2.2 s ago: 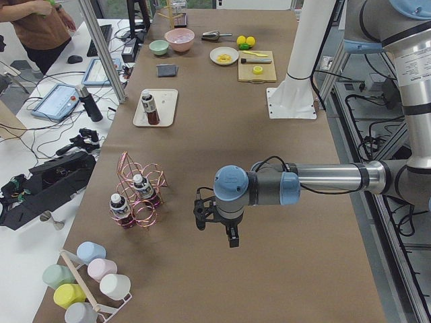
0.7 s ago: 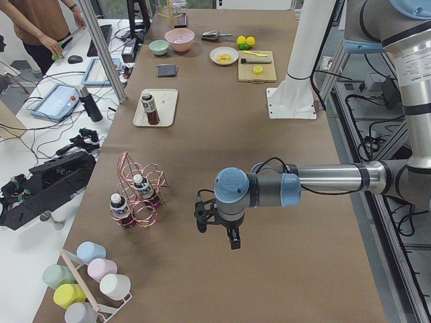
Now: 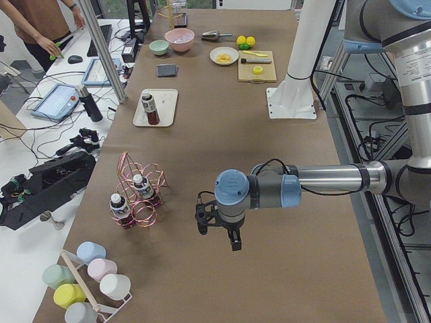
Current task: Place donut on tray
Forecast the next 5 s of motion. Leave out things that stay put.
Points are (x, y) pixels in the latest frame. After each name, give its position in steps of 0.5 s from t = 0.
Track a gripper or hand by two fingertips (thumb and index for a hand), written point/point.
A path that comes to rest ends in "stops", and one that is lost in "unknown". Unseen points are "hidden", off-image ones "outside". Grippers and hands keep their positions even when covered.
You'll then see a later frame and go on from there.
reacher stick with green handle: (71, 35) (62, 30) (53, 26) (54, 24) (55, 23) (54, 22) (46, 18) (43, 15) (48, 11) (54, 12) (53, 20)
left gripper: outside outside outside outside (217, 11)/(217, 9) (216, 23)/(216, 20) (219, 37)/(219, 34) (221, 47)/(221, 43) (222, 51)/(222, 48) stops
right gripper: (237, 250)/(236, 245) (238, 253)/(237, 247) (238, 255)/(238, 249) (240, 256)/(240, 251) stops
hand on the left: (59, 46)/(60, 56) (50, 46)/(52, 55) (42, 46)/(43, 55) (40, 41)/(41, 50) (38, 35)/(40, 45) (32, 36)/(35, 48) (22, 55)/(20, 65) (18, 67)/(13, 75) (21, 64)/(16, 70) (16, 64)/(12, 70) (3, 87)/(2, 96)
hand on the right: (78, 24)/(83, 28) (66, 22)/(71, 25) (53, 20)/(58, 22) (56, 19)/(60, 22) (60, 18)/(63, 23) (57, 17)/(60, 21) (50, 12)/(53, 16) (48, 8)/(51, 12) (53, 7)/(57, 10) (56, 9)/(60, 12) (52, 15)/(57, 18)

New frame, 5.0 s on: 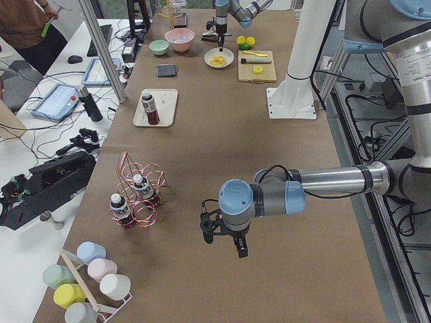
white plate: (219, 58) (202, 65) (185, 73) (173, 80) (166, 88) (159, 96) (157, 100) stops
yellow donut: (218, 61) (200, 68) (182, 77) (170, 84) (163, 92) (155, 100) (153, 103) stops
reacher stick with green handle: (53, 20) (51, 41) (48, 46) (48, 41) (54, 37) (59, 34) (64, 34) stops
left gripper: (221, 52)/(222, 50) (207, 58)/(208, 56) (192, 65)/(194, 64) (182, 73)/(184, 71) (176, 81)/(177, 79) (169, 88)/(171, 86) (166, 89)/(173, 87) (167, 83)/(178, 80) (185, 61)/(192, 58) (203, 39)/(206, 36) (216, 25)/(217, 22)
hand on the left: (3, 87)/(2, 96) (7, 89)/(4, 95) (22, 77)/(22, 83) (37, 63)/(41, 69) (45, 54)/(51, 62) (53, 46)/(61, 55) (61, 49)/(69, 57) (69, 55)/(76, 61) stops
hand on the right: (52, 15)/(57, 18) (54, 37)/(58, 41) (50, 44)/(53, 49) (48, 40)/(51, 46) (57, 35)/(61, 41) (67, 30)/(72, 36) (70, 29)/(75, 36) stops

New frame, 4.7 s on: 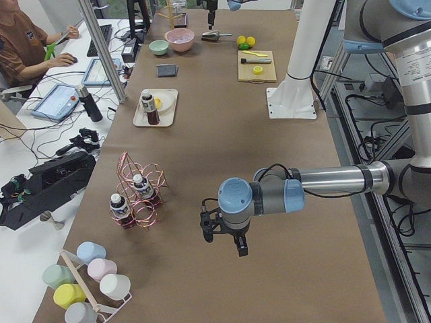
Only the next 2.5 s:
left gripper: (210, 30)/(212, 26) (221, 22)/(221, 19) (226, 17)/(226, 14) (228, 13)/(228, 11) stops

